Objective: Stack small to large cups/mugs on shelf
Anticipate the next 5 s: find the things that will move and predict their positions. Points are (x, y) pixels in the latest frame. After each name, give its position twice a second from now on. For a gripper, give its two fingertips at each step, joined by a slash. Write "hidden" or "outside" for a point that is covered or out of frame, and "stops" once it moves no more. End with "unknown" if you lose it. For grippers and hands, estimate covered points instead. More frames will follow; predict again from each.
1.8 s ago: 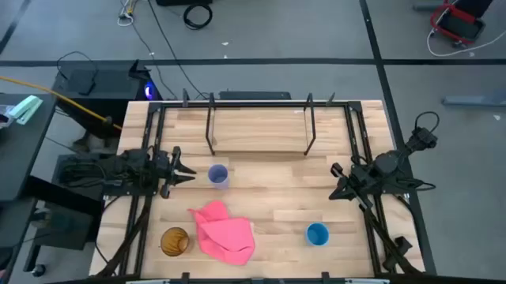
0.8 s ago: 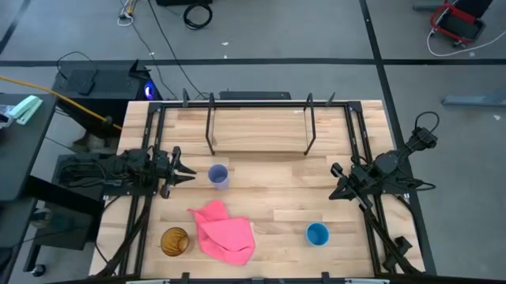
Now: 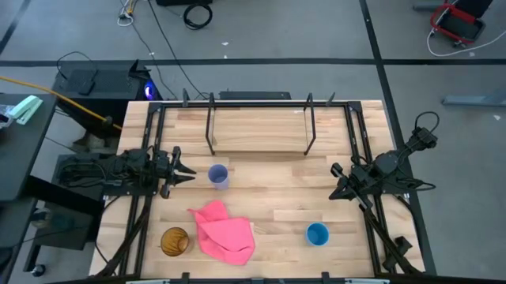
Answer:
robot's left gripper: (196, 174)/(195, 178) (196, 174)/(195, 179) (196, 174)/(195, 178) (194, 170)/(193, 174) (192, 169)/(191, 173) (190, 165)/(189, 169) (188, 164)/(187, 168) stops
robot's right gripper: (329, 199)/(328, 198) (329, 199)/(328, 198) (329, 199)/(328, 198) (329, 199)/(328, 198) (329, 199)/(328, 198) (330, 198)/(329, 197) (346, 184)/(346, 183) (348, 182)/(348, 181) (351, 180)/(350, 179) (351, 180)/(350, 179) (336, 157)/(336, 155)

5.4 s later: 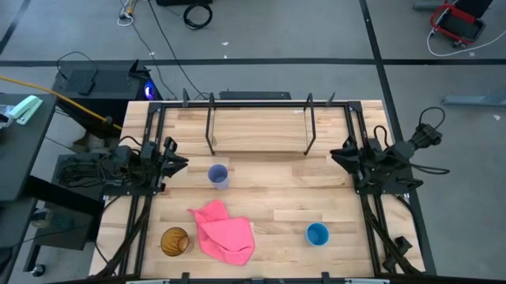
blue plastic cup: (317, 234) (317, 234) (317, 234) (317, 234) (317, 234) (318, 234) (319, 233) (319, 232) (319, 229) (311, 219) (294, 183)
robot's right gripper: (330, 157)/(329, 152) (317, 163)/(318, 159) (318, 184)/(321, 181) (325, 209)/(328, 205) (322, 223)/(325, 218) (322, 227)/(325, 222) (322, 227)/(325, 222) (321, 225)/(324, 220) (321, 220)/(321, 219) (313, 210)/(313, 210) (301, 173)/(301, 173)

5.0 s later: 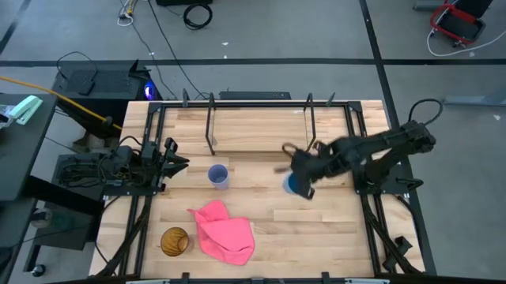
blue plastic cup: (294, 183) (288, 128) (287, 119) (286, 110) (284, 115) (284, 120) (288, 121) stops
robot's right gripper: (301, 173)/(301, 173) (297, 119)/(297, 119) (309, 85)/(309, 85) (292, 99)/(292, 99) (290, 108)/(291, 108) (290, 112)/(290, 112) (294, 115)/(295, 115) stops

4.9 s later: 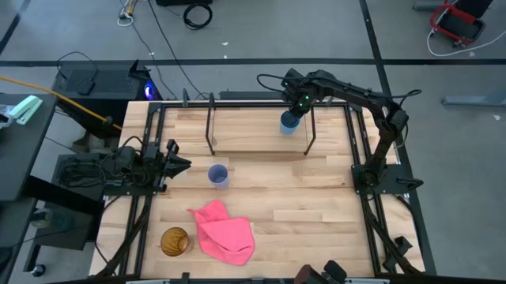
robot's left gripper: (191, 163)/(191, 165) (191, 163)/(191, 166) (191, 163)/(191, 166) (191, 163)/(191, 166) (191, 163)/(191, 165) (191, 163)/(191, 165) (190, 162)/(189, 165) (183, 156)/(182, 160) (202, 150)/(202, 152) (203, 146)/(204, 148) (204, 162)/(205, 164)
robot's right gripper: (293, 117)/(294, 116) (294, 119)/(296, 118) (294, 118)/(295, 117) (292, 115)/(293, 114) (293, 116)/(297, 113) (290, 107)/(294, 103) (275, 115)/(278, 111) (258, 127)/(261, 121) (255, 126)/(257, 120) (259, 134)/(261, 129) (261, 137)/(264, 131)

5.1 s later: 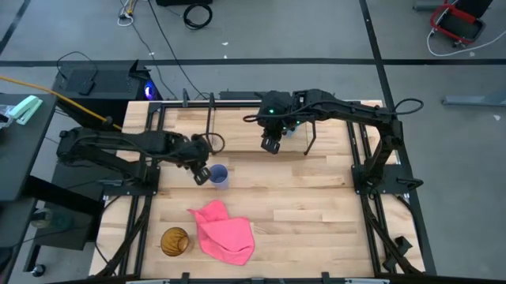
purple plastic cup: (218, 177) (218, 177) (218, 177) (218, 177) (222, 179) (237, 178) (246, 185) (252, 188) stops
robot's left gripper: (205, 163)/(206, 165) (210, 164)/(211, 166) (212, 166)/(214, 168) (213, 167)/(214, 169) (217, 167)/(217, 167) (231, 166)/(231, 166) (242, 173)/(242, 173) (253, 176)/(253, 177) (255, 178)/(255, 178) stops
robot's right gripper: (263, 138)/(265, 132) (266, 139)/(268, 134) (266, 139)/(268, 134) (266, 139)/(268, 134) (272, 142)/(274, 136) (287, 150)/(290, 144) (301, 159)/(304, 153) (313, 173)/(316, 168) stops

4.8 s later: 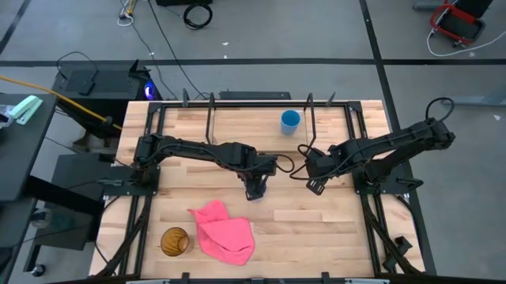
robot's left gripper: (255, 178)/(256, 180) (254, 176)/(256, 181) (246, 172)/(247, 177) (224, 161)/(225, 165) (216, 148)/(217, 152) (197, 148)/(199, 151) (192, 155)/(194, 156) (191, 162)/(192, 163) stops
robot's right gripper: (313, 176)/(317, 171) (313, 176)/(317, 171) (313, 176)/(316, 171) (305, 175)/(308, 170) (295, 164)/(298, 159) (287, 152)/(290, 147) (270, 160)/(272, 155) (265, 176)/(267, 170) (262, 179)/(263, 173) stops

